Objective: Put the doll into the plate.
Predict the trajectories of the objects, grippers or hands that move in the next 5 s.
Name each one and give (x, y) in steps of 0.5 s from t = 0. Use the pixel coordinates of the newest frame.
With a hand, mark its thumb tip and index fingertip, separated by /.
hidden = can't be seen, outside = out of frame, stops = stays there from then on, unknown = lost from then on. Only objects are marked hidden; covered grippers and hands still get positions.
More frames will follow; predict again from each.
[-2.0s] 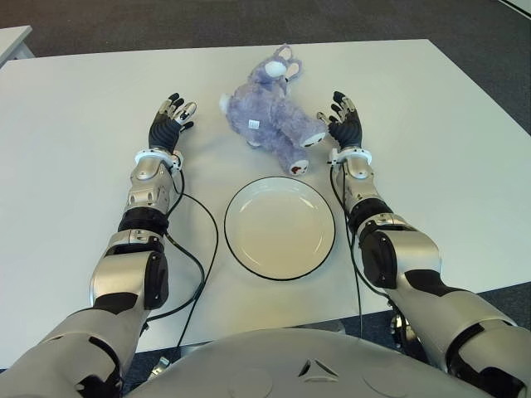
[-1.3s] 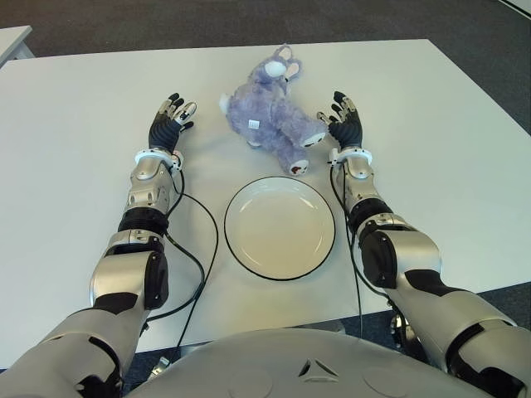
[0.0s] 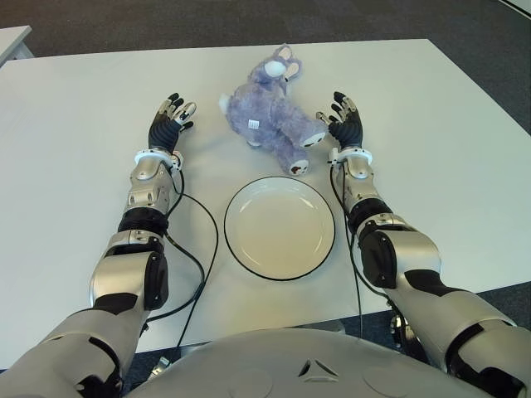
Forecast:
right robot hand: (318, 114)/(336, 93) (319, 112)/(340, 91) (324, 107)/(350, 88) (325, 100)/(351, 76) (326, 93)/(352, 65) (328, 86)/(353, 53) (335, 72)/(356, 29) (336, 73)/(360, 22) (333, 74)/(359, 14) (327, 84)/(346, 21) (321, 93)/(333, 28)

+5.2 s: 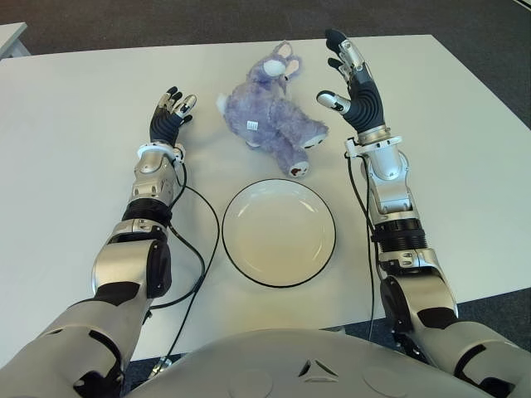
right robot hand: (319, 97)/(328, 31) (312, 103)/(318, 35) (304, 114)/(309, 44) (296, 123)/(303, 55) (292, 127)/(299, 63) (290, 134)/(296, 70) (289, 142)/(291, 81) (288, 146)/(288, 90) (289, 151)/(287, 96) (289, 156)/(287, 102) (289, 160)/(286, 104)

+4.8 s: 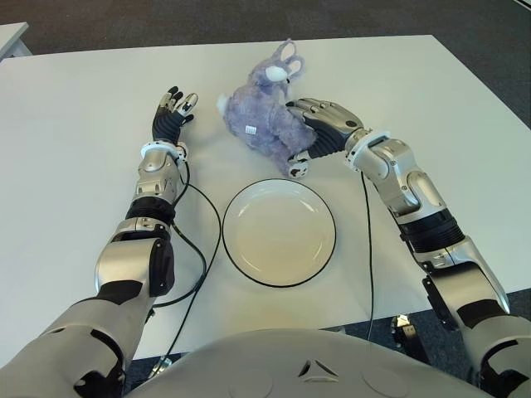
purple plush rabbit: (268, 113) (266, 113) (263, 112) (263, 110) (265, 109) (267, 108) (269, 107) (271, 107) (275, 108) stops
right robot hand: (289, 161)/(286, 104) (288, 159)/(284, 103) (286, 157)/(281, 102) (288, 153)/(282, 104) (287, 149)/(288, 108) (291, 146)/(291, 109) (295, 143)/(294, 109) (298, 142)/(297, 108) (300, 139)/(301, 107) (301, 136)/(305, 104) (301, 136)/(307, 105)

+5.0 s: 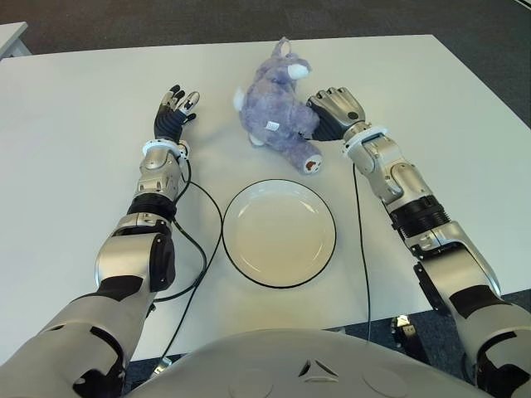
purple plush rabbit: (279, 108) (282, 107) (292, 102) (295, 100) (299, 97) (302, 96) (298, 92) (295, 91) stops
right robot hand: (301, 136)/(307, 105) (304, 133)/(312, 104) (314, 125)/(324, 95) (317, 122)/(327, 92) (322, 115)/(330, 85) (324, 109)/(331, 79) (323, 102)/(329, 65) (322, 100)/(329, 60) (323, 100)/(329, 57) stops

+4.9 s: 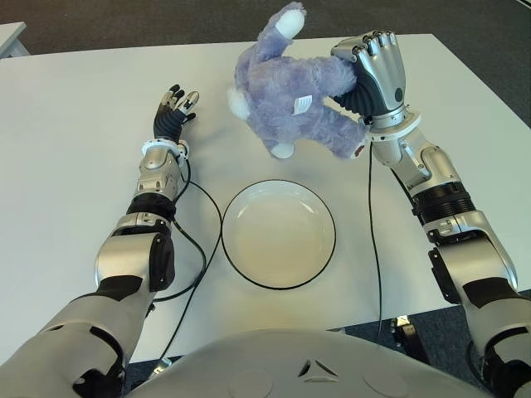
purple plush rabbit: (291, 91) (289, 97) (287, 103) (280, 118) (273, 133) (268, 146) (265, 158) (260, 169) (258, 176) (257, 181) (256, 184)
right robot hand: (325, 99)/(331, 53) (326, 105)/(331, 58) (327, 110)/(332, 63) (324, 124)/(325, 77) (321, 139)/(319, 91) (318, 151)/(313, 105) (315, 163)/(308, 118) (311, 174)/(302, 132) (308, 181)/(297, 142) (305, 189)/(293, 151) (303, 195)/(290, 160)

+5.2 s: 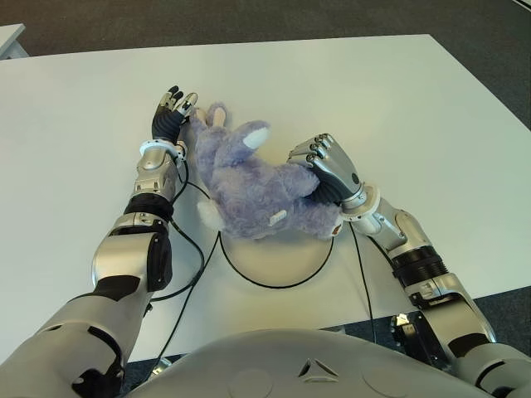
right robot hand: (302, 197)/(289, 163) (300, 206)/(287, 171) (300, 207)/(287, 172) (299, 207)/(287, 172) (298, 208)/(285, 172) (296, 209)/(282, 173) (294, 210)/(279, 173) (292, 211)/(277, 173) (292, 210)/(277, 173) (291, 209)/(272, 167) (289, 207)/(265, 161)

